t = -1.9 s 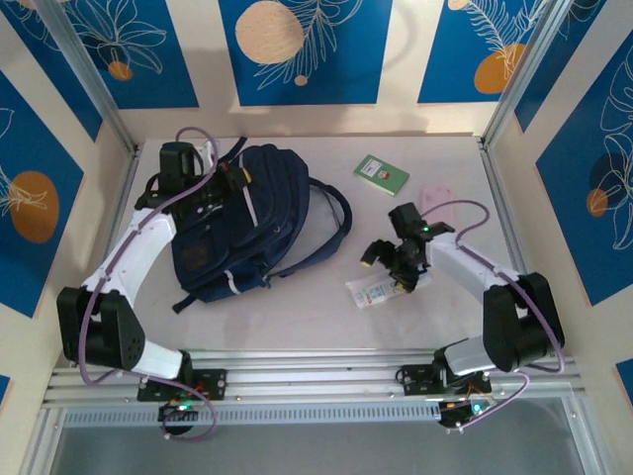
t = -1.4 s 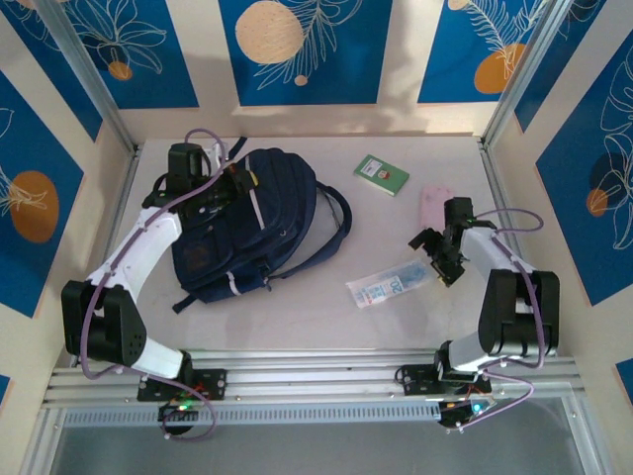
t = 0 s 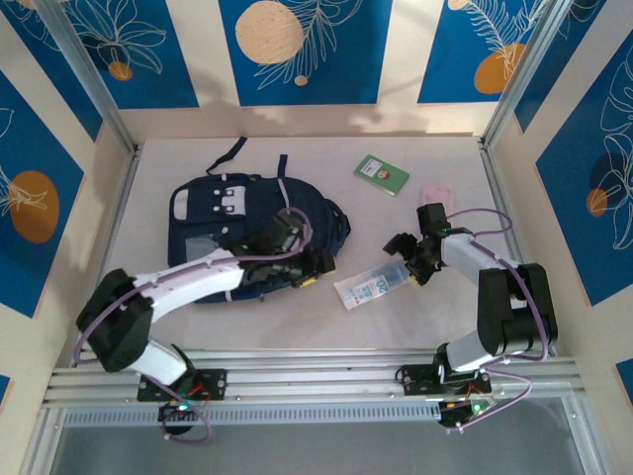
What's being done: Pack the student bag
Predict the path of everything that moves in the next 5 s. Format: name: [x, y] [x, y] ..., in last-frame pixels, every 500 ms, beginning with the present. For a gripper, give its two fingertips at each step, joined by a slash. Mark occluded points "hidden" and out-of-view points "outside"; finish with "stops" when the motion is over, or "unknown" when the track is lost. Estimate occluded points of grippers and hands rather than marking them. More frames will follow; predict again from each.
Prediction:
clear plastic stationery pouch: [374, 284] [374, 284] [375, 284] [376, 281] [382, 273] [389, 264] [387, 264] [386, 253] [388, 243] [388, 247] [387, 248]
robot's left gripper: [317, 275]/[333, 267] [330, 293]/[342, 285] [341, 294]/[341, 294] [344, 284]/[344, 284] [356, 268]/[356, 268] [359, 265]/[359, 265] [357, 271]/[357, 271] [356, 269]/[357, 268] [319, 233]/[331, 225] [287, 214]/[300, 210] [297, 210]/[301, 209]
robot's right gripper: [388, 254]/[408, 274] [388, 253]/[408, 274] [388, 253]/[408, 273] [389, 257]/[412, 280] [397, 256]/[415, 283] [395, 263]/[400, 291] [398, 257]/[399, 273] [397, 250]/[397, 251] [404, 230]/[404, 231] [402, 234]/[402, 234] [400, 234]/[400, 234]

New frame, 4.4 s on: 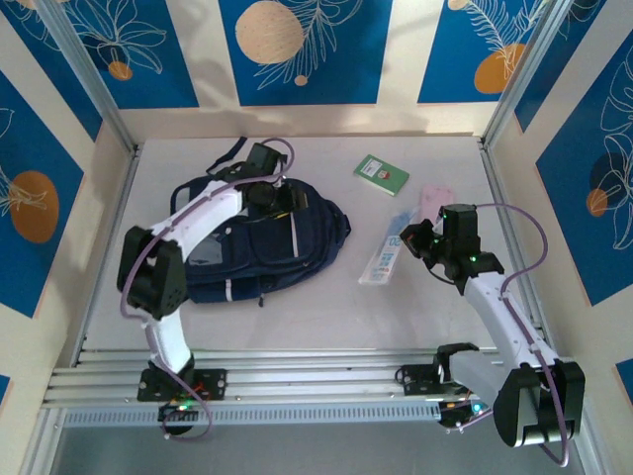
navy blue backpack: [252, 237] [253, 237] [262, 232] [283, 225] [296, 223] [297, 219] [296, 215] [291, 208] [276, 216] [259, 228] [242, 239]
clear plastic stationery pouch: [389, 247] [387, 248] [385, 245] [376, 234] [351, 228] [329, 233] hidden hidden hidden hidden hidden
robot's left gripper: [289, 211]/[302, 206] [293, 213]/[300, 211] [301, 206]/[301, 206] [306, 178]/[306, 178] [299, 173]/[299, 173] [298, 165]/[298, 165] [299, 158]/[299, 158] [282, 148]/[282, 148] [260, 154]/[260, 154] [256, 176]/[256, 176] [256, 194]/[256, 194]
robot's right gripper: [402, 234]/[403, 234] [400, 233]/[401, 234] [400, 233]/[400, 234] [388, 214]/[389, 214] [354, 214]/[354, 214] [322, 205]/[322, 205] [274, 211]/[280, 217] [277, 200]/[298, 215] [307, 188]/[329, 201] [355, 159]/[382, 175] [382, 140]/[401, 155]

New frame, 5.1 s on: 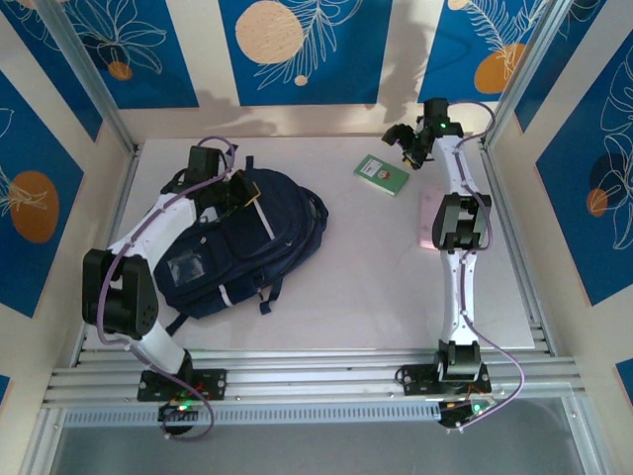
navy blue backpack: [238, 241] [238, 241] [238, 243] [236, 244] [234, 244] [234, 246] [234, 246] [234, 246] [231, 246] [226, 245] [223, 244]
small green notebook: [381, 174] [379, 181] [372, 202] [361, 234] [361, 234] [354, 234] [333, 234] [331, 232] [329, 233] stops
robot's left gripper: [257, 194]/[257, 194] [257, 194]/[257, 194] [255, 193]/[255, 193] [251, 196]/[254, 194] [270, 209]/[277, 205] [278, 215]/[286, 212] [281, 220]/[288, 217] [281, 220]/[288, 217] [279, 218]/[293, 215] [296, 226]/[315, 243] [308, 217]/[327, 248]
robot's right gripper: [384, 142]/[402, 158] [374, 160]/[391, 176] [359, 197]/[379, 211] [357, 211]/[380, 224] [368, 220]/[382, 230] [358, 225]/[372, 235] [339, 222]/[349, 232] [342, 226]/[345, 228] [342, 229]/[342, 230] [340, 231]/[340, 231] [338, 232]/[338, 232]

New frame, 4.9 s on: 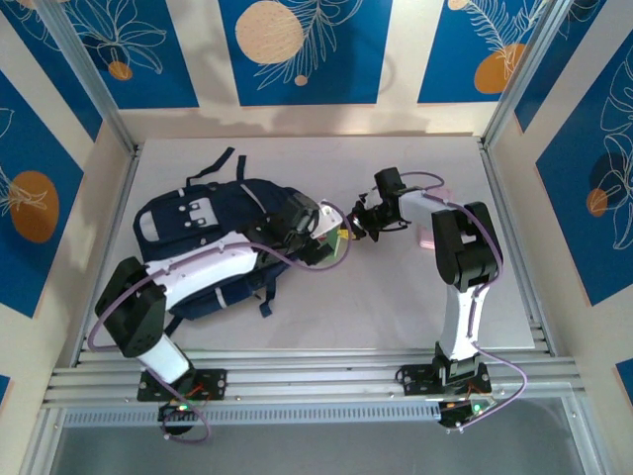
small green notebook: [325, 234] [325, 234] [325, 234] [331, 230] [334, 223] [333, 217] [331, 218] [332, 220] [335, 220] [349, 222] [362, 225]
robot's left gripper: [306, 216]/[326, 245] [320, 237]/[333, 270] [321, 234]/[332, 259] [324, 240]/[327, 246] [324, 234]/[326, 238] [315, 212]/[318, 215] [311, 215]/[313, 217] [308, 212]/[309, 213] [308, 212]/[309, 213] [273, 204]/[290, 202] [258, 219]/[276, 207]
robot's right gripper: [338, 232]/[338, 233] [337, 232]/[337, 232] [336, 230]/[336, 230] [336, 227]/[336, 228] [364, 189]/[373, 202] [370, 204]/[381, 214] [344, 224]/[360, 215] [340, 232]/[345, 218] [348, 217]/[348, 215] [369, 209]/[371, 210] [381, 227]/[384, 229]

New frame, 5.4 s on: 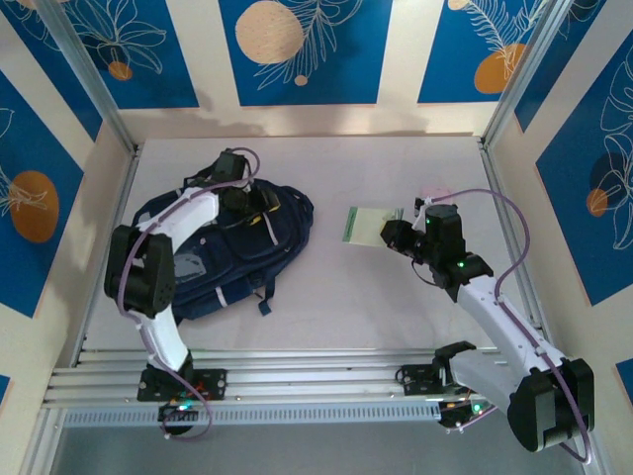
navy blue backpack: [224, 244] [230, 245] [268, 237] [294, 227] [307, 224] [309, 223] [309, 221] [299, 219] [275, 222] [261, 229] [260, 230]
small green notebook: [373, 227] [376, 228] [389, 237] [407, 233] [374, 232] [348, 236] [326, 240] hidden hidden hidden hidden
robot's left gripper: [263, 215]/[275, 207] [271, 212]/[271, 212] [313, 205]/[313, 205] [319, 195]/[319, 195] [314, 178]/[314, 178] [316, 175]/[316, 175] [314, 170]/[314, 170] [292, 166]/[292, 166] [265, 171]/[265, 171] [283, 196]/[302, 193] [278, 202]/[300, 203]
robot's right gripper: [384, 227]/[387, 229] [385, 227]/[389, 229] [398, 237]/[401, 239] [420, 235]/[424, 237] [383, 234]/[386, 235] [346, 229]/[349, 231] [294, 215]/[308, 224] [305, 200]/[327, 207] [377, 188]/[410, 203] [417, 193]/[449, 207] [418, 212]/[450, 220]

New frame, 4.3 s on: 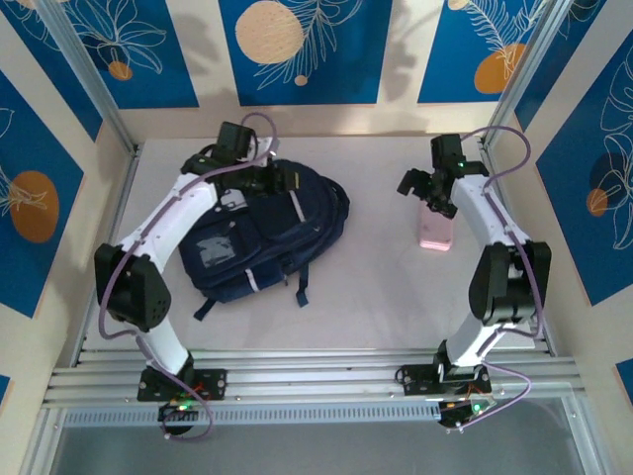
pink pencil case: [436, 218] [436, 218] [436, 218] [436, 218] [436, 218] [435, 218] [398, 219] [351, 220] [347, 219] [344, 217] [346, 213]
robot's left gripper: [283, 187]/[295, 184] [276, 202]/[298, 203] [280, 202]/[301, 203] [281, 201]/[302, 202] [282, 201]/[302, 202] [282, 202]/[302, 203] [282, 209]/[308, 204] [311, 198]/[333, 186] [330, 196]/[339, 187] [335, 194]/[340, 188] [331, 189]/[335, 183]
robot's right gripper: [407, 191]/[439, 207] [418, 204]/[450, 214] [423, 216]/[456, 224] [420, 224]/[452, 232] [413, 228]/[446, 234] [415, 233]/[444, 238] [391, 213]/[421, 218] [341, 245]/[372, 242] [329, 245]/[359, 241] [330, 243]/[360, 240] [346, 219]/[380, 225]

